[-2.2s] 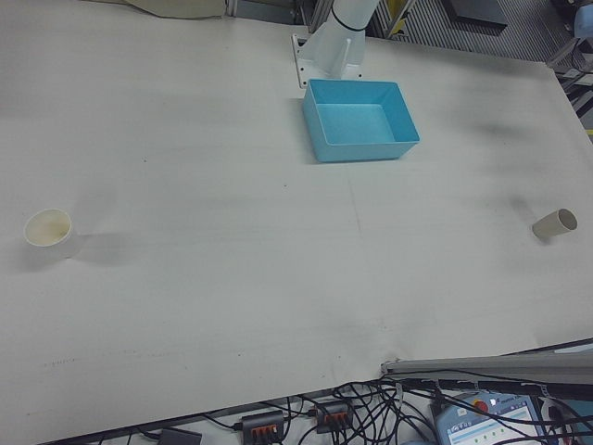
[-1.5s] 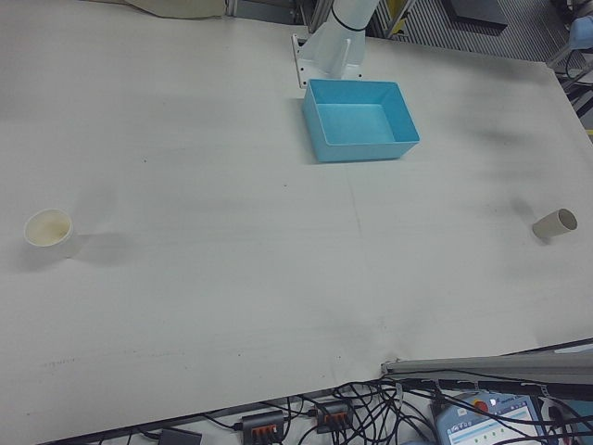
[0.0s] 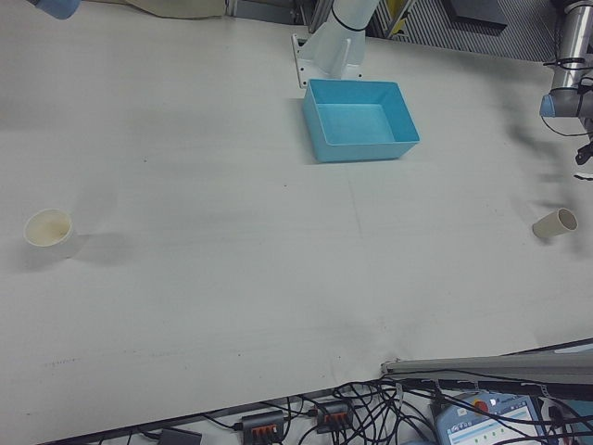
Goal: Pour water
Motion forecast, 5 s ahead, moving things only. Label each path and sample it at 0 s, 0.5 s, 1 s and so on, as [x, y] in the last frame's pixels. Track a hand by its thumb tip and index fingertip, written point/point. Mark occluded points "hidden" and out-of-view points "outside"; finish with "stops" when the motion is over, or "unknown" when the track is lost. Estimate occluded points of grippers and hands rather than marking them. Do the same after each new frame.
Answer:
right robot hand: [574, 175]/[591, 219] [564, 185]/[591, 227] [554, 193]/[591, 234] [549, 196]/[586, 236] [544, 198]/[581, 239] [538, 200]/[575, 241] [533, 202]/[568, 244] [531, 205]/[564, 246] [529, 206]/[554, 239] [531, 206]/[551, 232] [536, 208]/[554, 229]

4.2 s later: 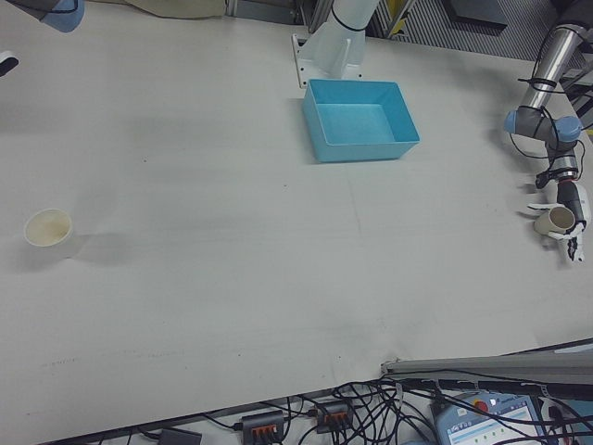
beige cup: [554, 221] [557, 218] [561, 215] [564, 211] [567, 205] stops
left robot hand: outside outside outside outside outside outside outside [33, 197]/[0, 276] [52, 200]/[22, 279] [80, 204]/[54, 282] [91, 205]/[72, 269]
right robot hand: [528, 206]/[549, 234] [533, 207]/[552, 231] [539, 208]/[556, 228] [543, 208]/[560, 224] [545, 201]/[563, 218] [543, 202]/[561, 219] [540, 203]/[557, 219] [538, 203]/[556, 218] [539, 202]/[556, 217] stops

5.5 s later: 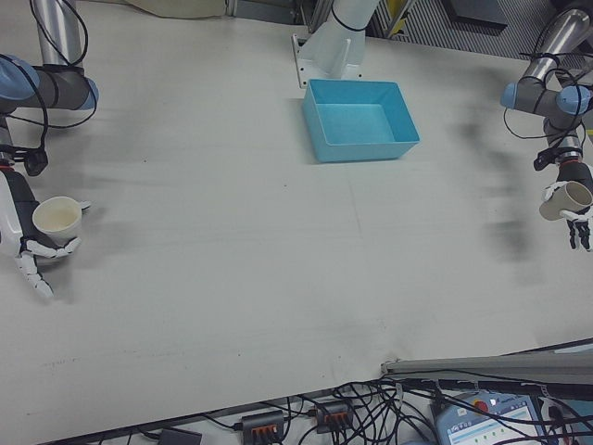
white paper cup: [59, 222] [60, 200] [60, 178] [99, 163] [159, 152] [219, 140] [252, 140] [266, 149] [280, 157] [286, 143] [275, 140]
beige cup: [565, 201] [535, 195] [504, 188] [469, 184] [432, 181] [396, 178] [372, 176] [358, 174] [344, 172] [338, 179] [340, 178]
left robot hand: [90, 204]/[80, 240] [96, 191]/[82, 220] [102, 178]/[84, 200] [134, 166]/[118, 187] [181, 155]/[171, 177] [228, 144]/[223, 168] [255, 144]/[252, 168] [267, 151]/[264, 174] [280, 159]/[276, 180] [285, 145]/[282, 164] [276, 142]/[271, 162]
right robot hand: [543, 198]/[561, 213] [513, 191]/[528, 206] [483, 183]/[495, 198] [450, 178]/[458, 193] [414, 175]/[419, 190] [378, 173]/[381, 187] [355, 171]/[356, 185] [341, 170]/[342, 184] [327, 170]/[327, 183] [322, 176]/[322, 190] [324, 175]/[324, 189]

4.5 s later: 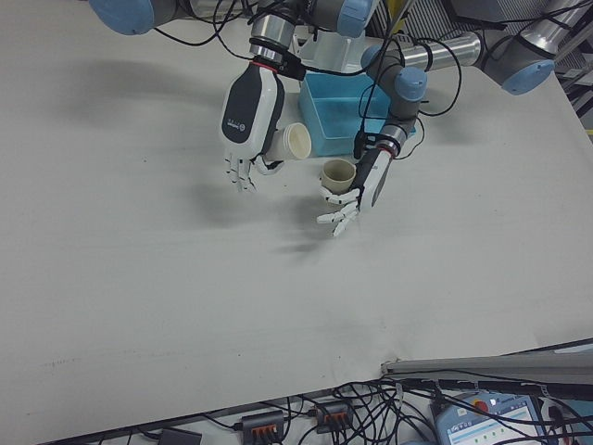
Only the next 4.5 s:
white paper cup: [286, 143] [276, 140] [265, 138] [253, 141] [239, 172] [290, 198] [341, 224] [368, 240] [378, 247] [376, 247]
beige cup: [338, 179] [340, 178] [342, 176] [350, 177] [389, 185] [426, 196] [463, 207] [511, 210] [554, 210] [557, 210]
left robot hand: [285, 146]/[283, 164] [276, 142]/[271, 162] [266, 138]/[260, 160] [258, 137]/[247, 162] [258, 146]/[224, 184] [228, 138]/[191, 183] [197, 130]/[158, 181] [149, 132]/[114, 179] [104, 137]/[74, 177] outside
right robot hand: [322, 176]/[322, 190] [324, 175]/[323, 189] [326, 174]/[325, 187] [334, 174]/[333, 188] [369, 181]/[371, 195] [406, 191]/[410, 206] [442, 201]/[448, 217] [491, 206]/[499, 222] [534, 207]/[546, 222] [536, 208]/[549, 221]

